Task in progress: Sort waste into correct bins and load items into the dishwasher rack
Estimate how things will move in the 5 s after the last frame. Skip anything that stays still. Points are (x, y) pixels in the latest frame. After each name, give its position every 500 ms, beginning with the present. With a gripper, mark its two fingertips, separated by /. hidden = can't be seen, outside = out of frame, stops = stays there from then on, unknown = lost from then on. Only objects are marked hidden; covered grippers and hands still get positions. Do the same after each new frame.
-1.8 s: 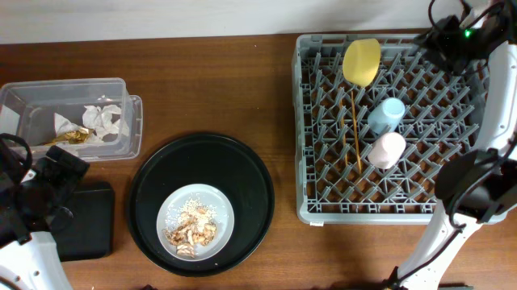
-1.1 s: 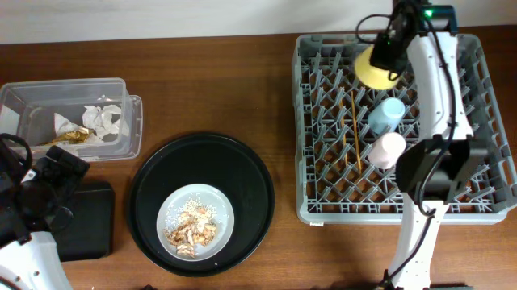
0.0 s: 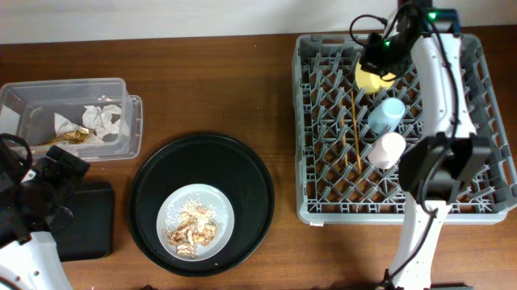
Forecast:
pale grey plate: (195, 222) (195, 222) (195, 222) (195, 222) (195, 222) (195, 222) (185, 218) (144, 204) (86, 184) (66, 194) (57, 199)
rice and food scraps: (191, 229) (191, 229) (191, 229) (191, 229) (191, 229) (191, 229) (180, 225) (142, 209) (90, 186) (67, 208) (61, 230)
robot's left gripper: (45, 206)/(74, 161) (45, 206)/(74, 161) (67, 218)/(95, 173) (181, 208)/(210, 198) (228, 224)/(249, 221) (233, 218)/(244, 217) (229, 224)/(229, 224) (191, 189)/(191, 189) (124, 157)/(124, 157) (68, 156)/(68, 156) (33, 176)/(33, 176)
robot's right gripper: (362, 69)/(362, 69) (231, 140)/(270, 126) (233, 157)/(271, 135) (351, 93)/(394, 97) (369, 89)/(413, 97) stops

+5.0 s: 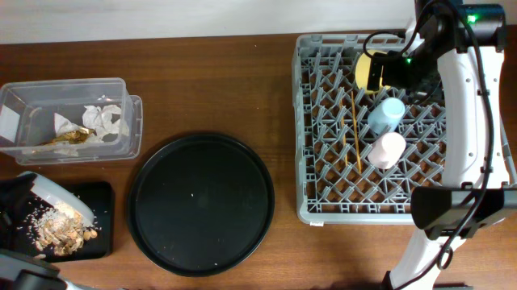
pale grey plate: (57, 199) (51, 205) (137, 189) (194, 193) (228, 196) (228, 196) (226, 196) (223, 197) (297, 94) (313, 70) (315, 67)
robot's left gripper: (33, 176)/(33, 176) (18, 187)/(18, 187) (152, 168)/(152, 168) (258, 189)/(262, 188) (117, 173)/(151, 151) (53, 220)/(91, 176) stops
robot's right gripper: (369, 89)/(413, 97) (369, 89)/(413, 97) (369, 89)/(413, 97) (369, 89)/(413, 97) (369, 89)/(413, 97) (271, 145)/(308, 143) (247, 197)/(269, 192) (256, 201)/(261, 201) (314, 104)/(314, 104) (381, 66)/(381, 66) (320, 79)/(353, 80)

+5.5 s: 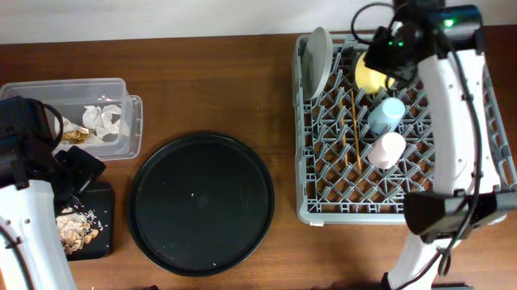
robot's left gripper: (53, 220)/(91, 176) (53, 220)/(91, 176) (53, 220)/(91, 176) (53, 220)/(90, 175) (53, 220)/(90, 175) (53, 220)/(90, 175) (53, 220)/(90, 175) (53, 223)/(90, 178) (127, 231)/(159, 204) (121, 195)/(161, 182) (133, 187)/(180, 188)
robot's right gripper: (372, 63)/(387, 70) (328, 158)/(373, 153) (331, 167)/(380, 157) (347, 191)/(383, 183) (349, 177)/(384, 169) (356, 177)/(396, 176) stops

